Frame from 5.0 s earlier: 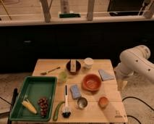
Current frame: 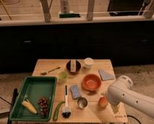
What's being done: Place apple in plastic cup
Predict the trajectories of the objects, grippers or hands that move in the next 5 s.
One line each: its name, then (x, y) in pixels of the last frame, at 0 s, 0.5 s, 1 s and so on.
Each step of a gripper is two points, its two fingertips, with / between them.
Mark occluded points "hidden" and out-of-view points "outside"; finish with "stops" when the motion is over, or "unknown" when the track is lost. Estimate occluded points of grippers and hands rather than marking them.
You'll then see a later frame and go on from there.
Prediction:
red apple: (103, 102) (103, 102) (103, 102) (103, 102) (102, 100) (101, 97) (99, 95) (98, 93) (97, 91) (95, 89) (94, 87)
robot's right gripper: (115, 112)/(103, 96) (116, 112)/(102, 96) (116, 112)/(102, 97) (114, 112)/(101, 97) (113, 111)/(101, 98) (109, 106)/(104, 101) (106, 101)/(106, 100) (105, 97)/(104, 96) (101, 94)/(100, 93) (96, 90)/(95, 89) (95, 87)/(94, 87)

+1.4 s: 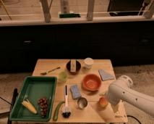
red apple: (103, 102) (102, 100) (101, 98) (100, 96) (98, 94) (97, 92) (96, 90) (94, 88) (93, 86) (91, 85) (89, 84)
robot's right gripper: (115, 112)/(101, 97) (114, 112)/(101, 97) (110, 108)/(103, 101) (106, 102)/(106, 101) (105, 98)/(104, 97) (102, 94)/(101, 93) (97, 91)/(96, 90) (95, 88)/(94, 87) (94, 85)/(93, 85) (91, 84)/(89, 83) (87, 84)/(85, 82)

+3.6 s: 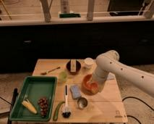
red apple: (94, 87) (92, 86) (91, 85) (89, 84) (87, 83) (85, 82) (83, 81) (82, 80) (80, 79) (78, 78) (76, 76)
robot's right gripper: (95, 87)/(94, 87) (93, 85)/(92, 84) (91, 85)/(89, 83) (87, 83)/(85, 82) (85, 82)/(84, 81) (83, 81)/(82, 80) (81, 80)/(80, 79) (79, 79)/(78, 78) (78, 78)/(77, 77) (77, 77)/(76, 77) (76, 76)/(75, 75)

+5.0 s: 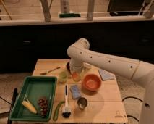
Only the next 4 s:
red apple: (76, 76) (74, 76) (72, 76) (69, 75) (67, 75) (65, 75) (63, 74) (60, 74) (58, 73)
robot's right gripper: (76, 76)/(75, 75) (73, 75)/(72, 74) (70, 74)/(69, 73) (67, 73)/(66, 73) (64, 73)/(63, 72) (62, 73)/(61, 72) (61, 73)/(60, 72) (59, 73)/(58, 73) (58, 74)/(57, 73)

